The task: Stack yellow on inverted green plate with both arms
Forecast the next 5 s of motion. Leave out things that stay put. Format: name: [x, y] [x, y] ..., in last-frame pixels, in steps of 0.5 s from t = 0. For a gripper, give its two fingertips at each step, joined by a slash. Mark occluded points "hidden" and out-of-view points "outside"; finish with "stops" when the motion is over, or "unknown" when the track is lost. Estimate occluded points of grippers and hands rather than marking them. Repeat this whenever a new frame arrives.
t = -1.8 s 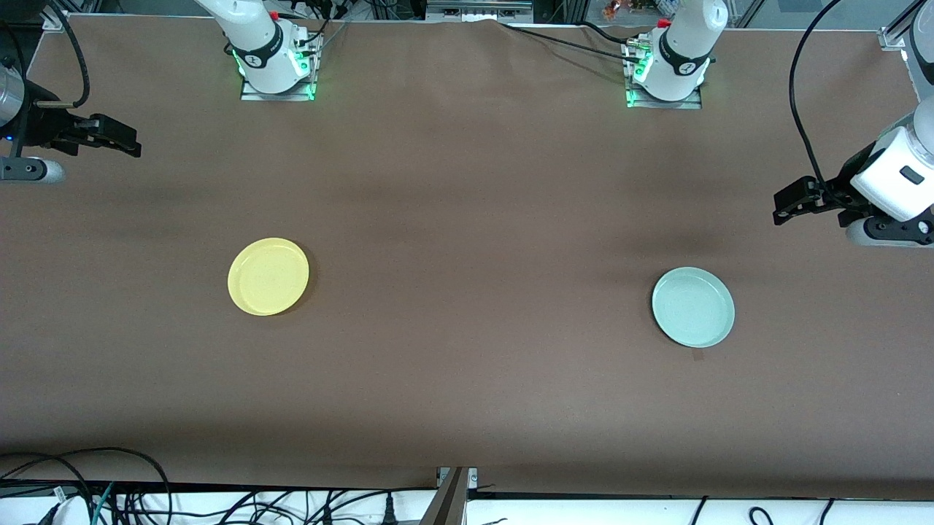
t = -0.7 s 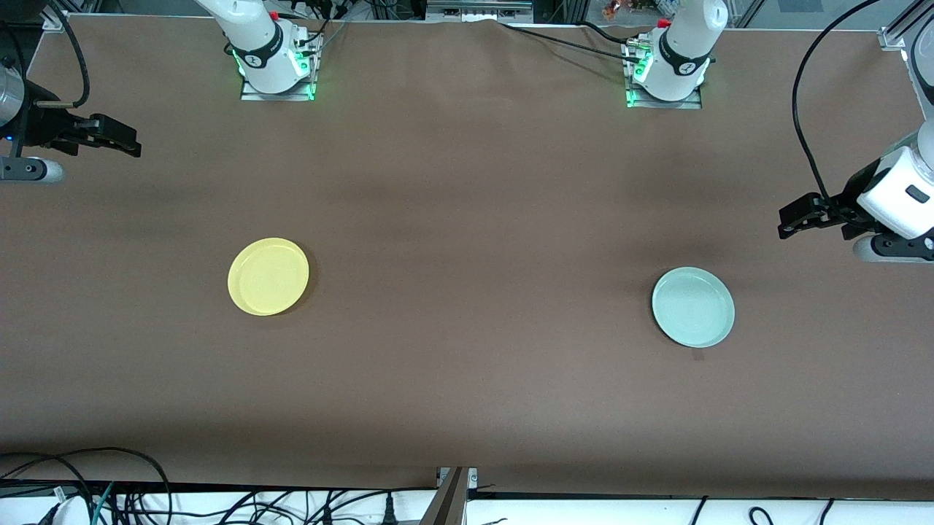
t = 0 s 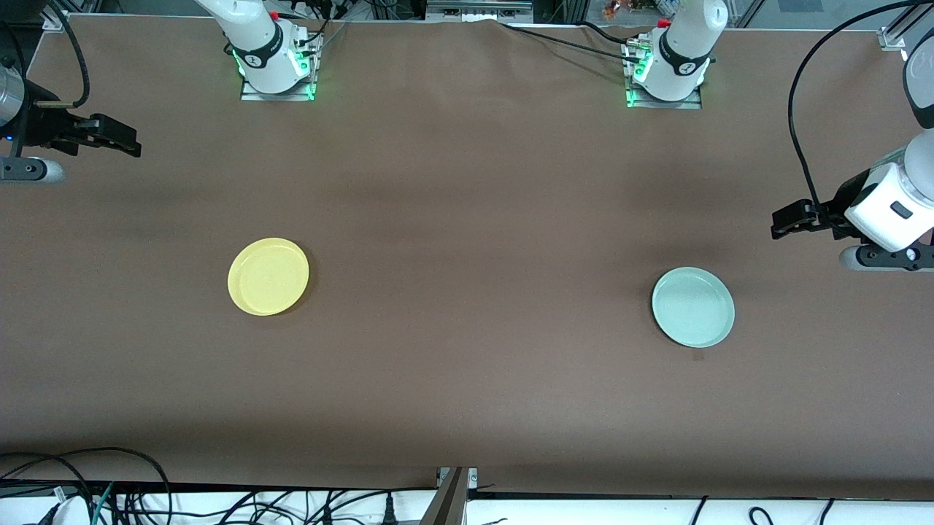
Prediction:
robot's left gripper: [775, 232]/[831, 233] [788, 235]/[844, 234] [775, 242]/[828, 242] [760, 256]/[809, 254] [739, 281]/[780, 276] [715, 286]/[752, 281] [720, 297]/[744, 293] [718, 299]/[736, 296] stops

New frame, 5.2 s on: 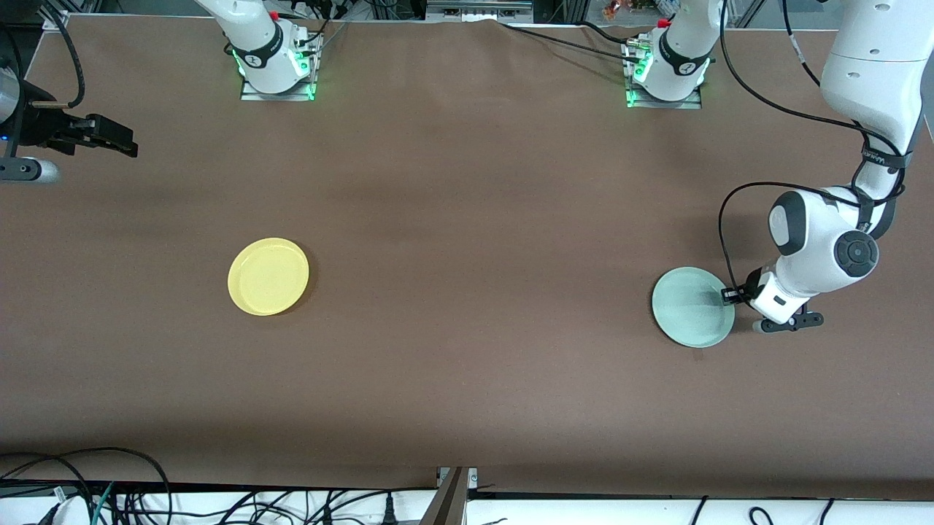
pale green plate: [693, 306] [693, 306] [693, 306] [692, 308] [690, 310] [654, 309] [598, 293] [549, 268] [513, 257] [510, 261] [504, 257]
robot's left gripper: [723, 301]/[734, 300] [724, 302]/[734, 300] [726, 301]/[732, 300] [728, 302]/[729, 301] [734, 306]/[735, 306] [707, 308]/[709, 309] [625, 273]/[627, 273] [565, 254]/[566, 254] [514, 236]/[514, 236] [512, 240]/[513, 239] [503, 234]/[504, 233]

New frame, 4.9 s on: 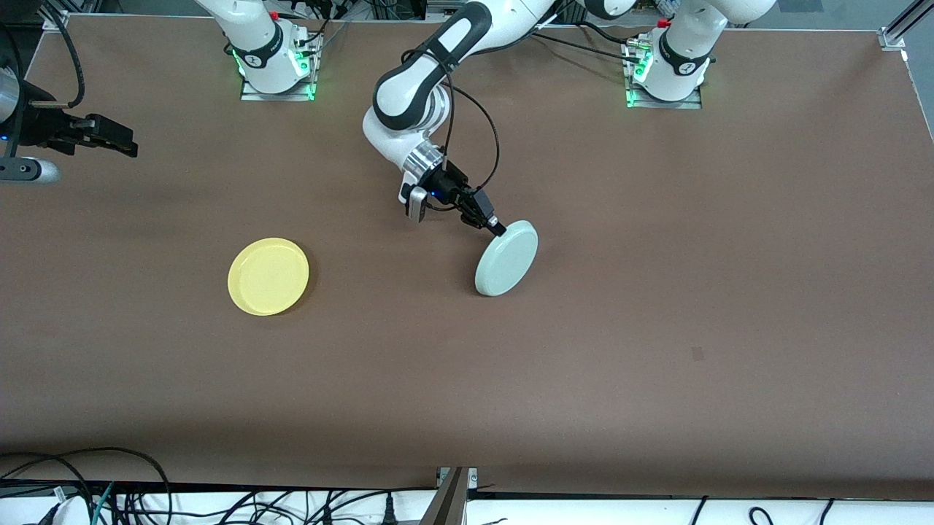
pale green plate: [506, 258] [484, 251] [470, 255] stops
yellow plate: [269, 276] [269, 276] [269, 276] [269, 276] [269, 276] [269, 276] [269, 276] [269, 276] [269, 276] [272, 278] [300, 276]
robot's left gripper: [504, 234]/[505, 234] [477, 228]/[489, 215] [417, 247]/[450, 239] [397, 271]/[435, 264] [402, 296]/[439, 280] [450, 319]/[488, 294] [562, 291]/[606, 267] [672, 233]/[723, 219] [779, 165]/[836, 164] [799, 163]/[858, 167] [805, 163]/[866, 173]
robot's right gripper: [76, 149]/[133, 151] [76, 149]/[133, 151] [76, 149]/[133, 151] [76, 149]/[133, 151] [75, 149]/[133, 151] [82, 157]/[138, 160] [171, 259]/[215, 260] [215, 267]/[241, 270] [221, 271]/[239, 273] [234, 273]/[234, 273] [255, 268]/[255, 268]

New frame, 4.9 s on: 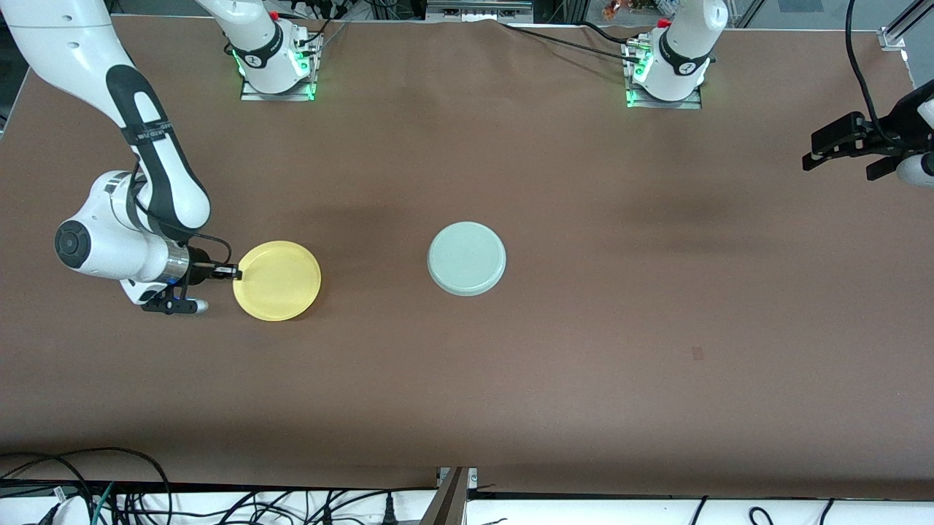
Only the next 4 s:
yellow plate: [277, 280] [365, 266] [461, 256] [469, 259] [471, 251] stops
robot's left gripper: [806, 164]/[865, 174] [800, 169]/[862, 179] [811, 172]/[874, 181] [810, 176]/[872, 186] [796, 180]/[858, 191] [795, 183]/[856, 194] [791, 201]/[852, 212] stops
robot's right gripper: [239, 275]/[240, 275] [326, 255]/[326, 255] [436, 245]/[436, 245] [432, 249]/[432, 249] [435, 243]/[436, 243] [430, 242]/[440, 245] [342, 232]/[382, 242] [165, 212]/[214, 221] [65, 175]/[121, 178]

